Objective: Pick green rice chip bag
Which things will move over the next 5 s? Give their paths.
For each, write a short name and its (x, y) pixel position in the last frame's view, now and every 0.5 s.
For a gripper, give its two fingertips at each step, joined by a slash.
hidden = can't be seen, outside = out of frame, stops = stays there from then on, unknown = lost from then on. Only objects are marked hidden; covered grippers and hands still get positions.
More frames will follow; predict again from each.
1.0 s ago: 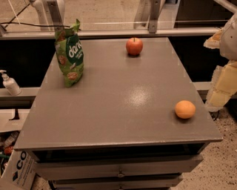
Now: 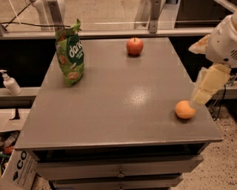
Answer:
robot gripper: (194, 105)/(190, 49) (167, 96)/(167, 49) (146, 84)/(150, 45) (130, 79)/(135, 43) (126, 80)/(133, 43) (111, 78)/(119, 45) (99, 75)/(106, 45) (89, 73)/(96, 45) (79, 73)/(87, 47) (71, 72)/(80, 48) (62, 70)/(73, 49)

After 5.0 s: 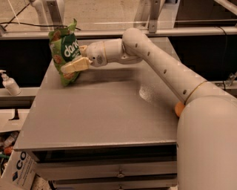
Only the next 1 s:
green rice chip bag: (66, 54) (69, 53) (71, 53)
robot gripper: (62, 70)/(73, 49) (66, 68)/(75, 50) (69, 66)/(77, 52)

